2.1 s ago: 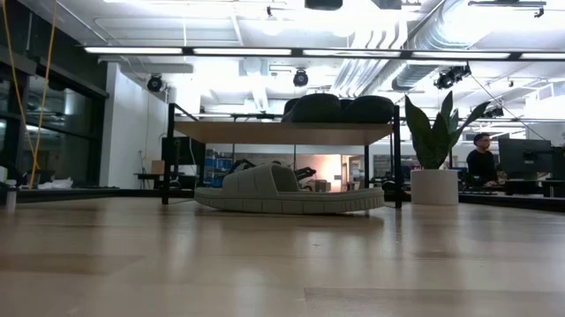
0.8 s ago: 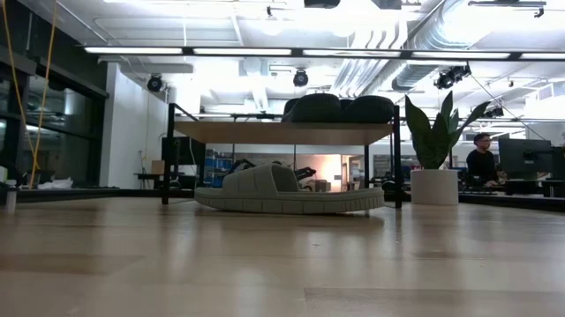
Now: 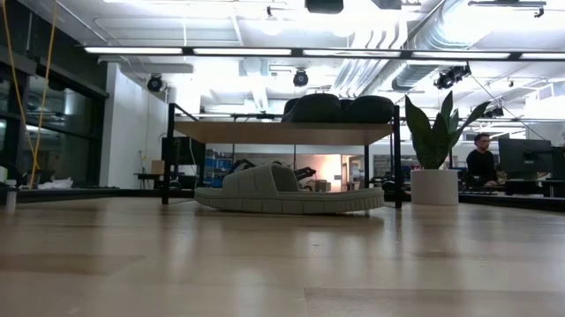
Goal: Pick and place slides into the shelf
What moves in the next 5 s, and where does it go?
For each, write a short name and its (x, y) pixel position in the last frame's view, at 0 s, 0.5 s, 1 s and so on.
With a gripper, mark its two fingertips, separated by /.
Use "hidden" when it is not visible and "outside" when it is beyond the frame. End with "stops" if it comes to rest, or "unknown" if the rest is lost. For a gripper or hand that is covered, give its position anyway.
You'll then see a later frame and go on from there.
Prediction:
beige slide sandal: hidden hidden (290, 4) (273, 20) (259, 22) (252, 30) (251, 48) (252, 65) (254, 77) (257, 82) (257, 85)
robot's right gripper: outside outside outside outside outside outside (267, 18)/(267, 18) (263, 44)/(263, 44) (270, 57)/(270, 57) (277, 68)/(277, 68) (276, 67)/(276, 67)

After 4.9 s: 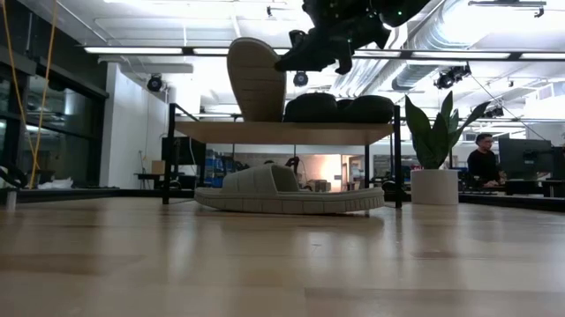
beige slide sandal: (257, 83) (255, 93) (256, 101) (256, 109) stops
robot's right gripper: (277, 68)/(277, 68) (273, 82)/(273, 82) (271, 97)/(271, 97) (278, 110)/(273, 108) (280, 101)/(274, 99) (267, 75)/(263, 74) (260, 69)/(260, 69) (255, 67)/(255, 67) (269, 61)/(269, 61) (267, 62)/(267, 62) (288, 120)/(287, 121)

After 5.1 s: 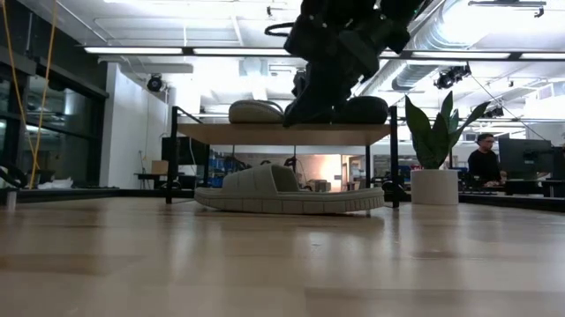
beige slide sandal: (286, 194) (286, 194) (286, 194) (286, 194) (286, 194) (286, 194) (286, 194) (285, 192) (287, 178) (291, 155) (305, 123)
robot's right gripper: (287, 123)/(286, 124) (286, 122)/(281, 120) (299, 134)/(294, 128) (294, 156)/(290, 148) (294, 157)/(289, 149) (287, 165)/(282, 157) (275, 176)/(271, 167) (268, 172)/(265, 165) (267, 169)/(267, 169) (266, 132)/(266, 132) (282, 92)/(282, 92)

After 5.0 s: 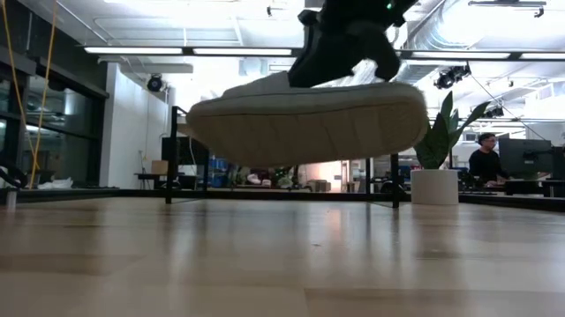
beige slide sandal: (306, 121) (325, 68) (334, 26) (329, 12) (325, 7) (320, 3) (320, 1) (320, 0) (317, 1) (303, 10) (278, 27)
robot's right gripper: (284, 90)/(284, 90) (300, 37)/(300, 37) outside outside outside outside outside outside outside outside (305, 7)/(300, 2)

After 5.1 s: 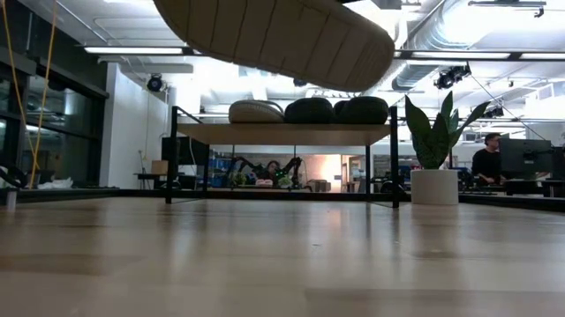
beige slide sandal: (275, 29) (259, 29) (245, 17) (228, 4) (219, 28) (213, 52) (209, 77) (209, 86) (211, 89) (214, 92) (215, 94)
robot's left gripper: outside outside outside outside (190, 18)/(191, 20) (192, 29)/(193, 31) (190, 60)/(191, 61) (191, 71)/(192, 72) (195, 74)/(196, 75) (204, 90)/(205, 91) (207, 82)/(207, 83)
robot's right gripper: (307, 5)/(303, 1) outside/(334, 1) (336, 1)/(335, 3) outside/(334, 2) outside/(333, 1) outside/(333, 0) outside/(333, 0) outside outside stops

